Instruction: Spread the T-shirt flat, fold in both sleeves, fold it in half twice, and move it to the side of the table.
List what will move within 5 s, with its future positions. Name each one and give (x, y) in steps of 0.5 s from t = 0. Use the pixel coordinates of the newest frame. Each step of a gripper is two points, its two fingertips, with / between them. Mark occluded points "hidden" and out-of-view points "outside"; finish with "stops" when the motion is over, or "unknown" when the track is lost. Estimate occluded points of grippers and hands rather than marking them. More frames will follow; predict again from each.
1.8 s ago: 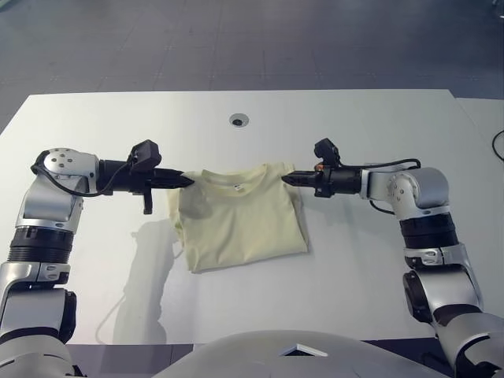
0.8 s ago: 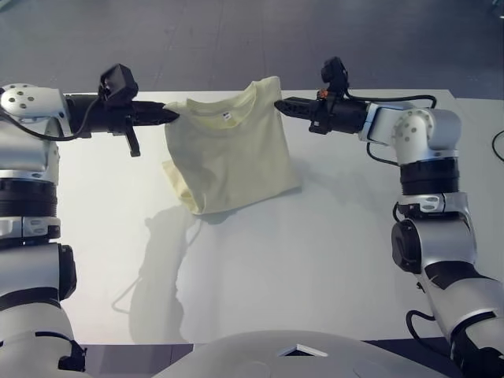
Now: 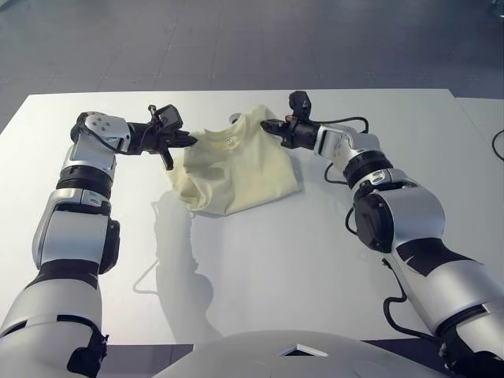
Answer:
pale yellow T-shirt: (235, 166) (235, 172) (235, 172) (239, 172) (248, 179) (246, 179) (247, 179) (240, 193) (238, 199) (238, 198) (246, 224)
left gripper: (197, 139)/(196, 142) (180, 118)/(191, 130) (222, 115)/(243, 142) (205, 171)/(229, 205) (183, 179)/(208, 212) (172, 136)/(201, 172) (196, 142)/(224, 175) (169, 143)/(200, 174) (155, 157)/(187, 185) (164, 153)/(192, 182) (192, 134)/(211, 167)
right gripper: (261, 123)/(262, 126) (280, 104)/(276, 107) (290, 115)/(269, 128) (293, 150)/(269, 170) (306, 171)/(283, 191) (316, 142)/(289, 162) (320, 143)/(298, 162) (290, 165)/(273, 199) (296, 160)/(278, 193) (307, 167)/(288, 197) (288, 207)/(282, 247)

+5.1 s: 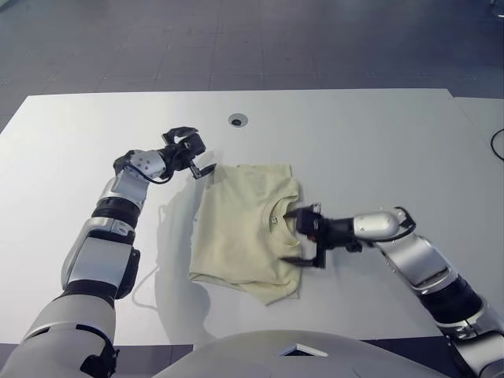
pale yellow T-shirt: (248, 231) (248, 231) (248, 231) (249, 232) (249, 232) (251, 230) (252, 228) (253, 225) (249, 230) (247, 214) (244, 206)
left gripper: (198, 130)/(216, 164) (188, 190)/(208, 232) (194, 222)/(207, 255) (204, 247)/(208, 266) (212, 267)/(210, 274) (215, 263)/(213, 269) (219, 260)/(218, 264) (221, 267)/(222, 273) (205, 270)/(208, 277) (200, 226)/(203, 233) (207, 192)/(208, 196)
right gripper: (283, 216)/(280, 259) (304, 236)/(296, 287) (303, 246)/(297, 297) (296, 254)/(294, 303) (292, 257)/(293, 303) (291, 251)/(296, 282) (290, 261)/(296, 269) (299, 243)/(307, 250) (309, 243)/(313, 252) (309, 217)/(308, 225) (289, 193)/(286, 199)

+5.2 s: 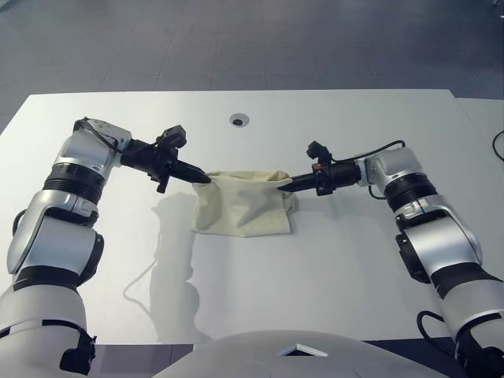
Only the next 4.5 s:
pale yellow T-shirt: (243, 203) (242, 201) (242, 199) (241, 197) (242, 197) (243, 197) (244, 197) (302, 165) (358, 151) (361, 154)
left gripper: (210, 179)/(210, 182) (216, 159)/(220, 172) (221, 140)/(230, 163) (226, 120)/(240, 154) (201, 92)/(225, 122) (177, 64)/(210, 90) (152, 35)/(194, 58) (143, 21)/(189, 44) (117, 85)/(180, 88) (89, 120)/(156, 110)
right gripper: (281, 183)/(277, 188) (276, 168)/(270, 176) (272, 153)/(262, 165) (267, 138)/(254, 153) (261, 150)/(250, 169) (255, 162)/(245, 186) (249, 175)/(240, 202) (324, 152)/(301, 172) (396, 153)/(354, 155) (419, 123)/(360, 120)

